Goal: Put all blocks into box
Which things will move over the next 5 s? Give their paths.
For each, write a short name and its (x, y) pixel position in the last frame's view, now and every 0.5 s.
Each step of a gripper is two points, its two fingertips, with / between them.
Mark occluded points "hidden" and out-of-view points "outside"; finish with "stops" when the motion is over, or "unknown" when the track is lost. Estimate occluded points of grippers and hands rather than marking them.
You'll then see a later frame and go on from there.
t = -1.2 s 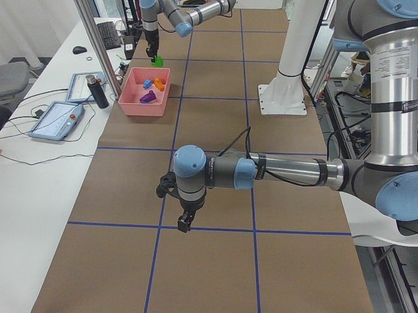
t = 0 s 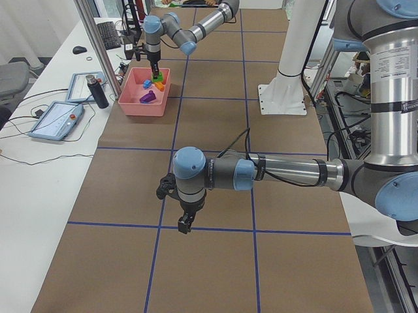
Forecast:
green block: (157, 78) (159, 84) (160, 91) stops
robot's left gripper: (188, 230)/(199, 208) (188, 230)/(199, 209) (190, 235)/(201, 214) (196, 241)/(206, 218) (197, 237)/(206, 214) (199, 231)/(207, 208) (202, 229)/(211, 207) stops
robot's right gripper: (156, 79)/(155, 75) (157, 81)/(156, 71) (153, 67)/(154, 58) (162, 48)/(162, 40) (180, 26)/(178, 18) (204, 10)/(204, 2) (218, 4)/outside stops

